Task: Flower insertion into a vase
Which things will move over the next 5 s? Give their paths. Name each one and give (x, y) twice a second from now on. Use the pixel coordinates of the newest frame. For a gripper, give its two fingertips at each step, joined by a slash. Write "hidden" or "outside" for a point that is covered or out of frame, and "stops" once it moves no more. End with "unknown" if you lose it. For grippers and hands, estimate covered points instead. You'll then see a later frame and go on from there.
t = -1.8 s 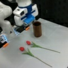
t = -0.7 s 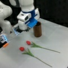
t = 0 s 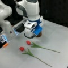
red tulip: (42, 47) (42, 47) (42, 47) (42, 47) (42, 47) (42, 47) (42, 47) (42, 47) (42, 47) (42, 47) (41, 49)
gripper: (33, 37)/(39, 32) (34, 41)/(40, 35) (36, 43)/(40, 37) (37, 46)/(42, 41) (39, 49)/(43, 43) (39, 50)/(44, 44) (40, 51)/(45, 45) (40, 51)/(45, 46) (41, 51)/(45, 46) (41, 51)/(44, 47) (42, 50)/(42, 49)

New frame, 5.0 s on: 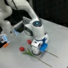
red tulip: (41, 49) (41, 49) (41, 46) (40, 42) (39, 37) (38, 32) (37, 30) (34, 23) (32, 19) (33, 15) (32, 13)
gripper: (42, 50)/(42, 49) (42, 49)/(42, 49) (42, 47)/(42, 46) (41, 44)/(41, 43) (40, 38)/(40, 38) (38, 32)/(38, 32) (37, 31)/(38, 31) (35, 24)/(35, 23) (33, 19)/(33, 19) (33, 16)/(34, 15) (33, 14)/(33, 14)

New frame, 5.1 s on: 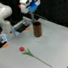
red tulip: (32, 13) (31, 10) (28, 10) (25, 10) (25, 9) (28, 10) (28, 11) (30, 13) (33, 17) (33, 17) (32, 18)
gripper: (32, 13)/(33, 13) (31, 11)/(32, 11) (29, 11)/(29, 11) (25, 11)/(26, 10) (24, 9)/(24, 9) (28, 10)/(28, 10) (27, 10)/(28, 10) (29, 14)/(30, 13) (34, 19)/(34, 19) (35, 20)/(35, 19) (34, 21)/(38, 18)

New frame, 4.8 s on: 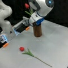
gripper: (35, 20)/(37, 18) (34, 21)/(40, 17) (37, 24)/(44, 19) (35, 27)/(42, 23) (30, 33)/(38, 28) (26, 41)/(34, 34) (27, 44)/(34, 38) (27, 49)/(35, 43) (28, 52)/(35, 46) (28, 55)/(35, 49) (29, 58)/(35, 52)

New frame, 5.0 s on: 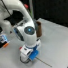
red tulip: (35, 57) (35, 57) (35, 57) (35, 57) (35, 56) (36, 55) (38, 52) (40, 45) (40, 38) (40, 33) (36, 25)
gripper: (29, 58)/(35, 52) (30, 60)/(36, 53) (30, 61)/(37, 55) (32, 60)/(37, 55) (36, 57)/(37, 56) (37, 56)/(37, 56) (38, 53)/(38, 52) (40, 46)/(41, 45) (40, 38)/(41, 38) (40, 34)/(40, 34) (35, 25)/(36, 25)

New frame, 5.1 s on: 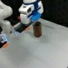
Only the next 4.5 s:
red tulip: (35, 23) (34, 17) (33, 14) (31, 12) (30, 11) (29, 10) (28, 10) (26, 10) (25, 11) (25, 11)
gripper: (35, 24)/(35, 23) (34, 18)/(34, 18) (34, 13)/(34, 13) (31, 13)/(31, 13) (30, 12)/(30, 11) (30, 11)/(30, 11) (28, 10)/(29, 10) (26, 11)/(26, 11) (25, 12)/(26, 12) (26, 12)/(26, 11)

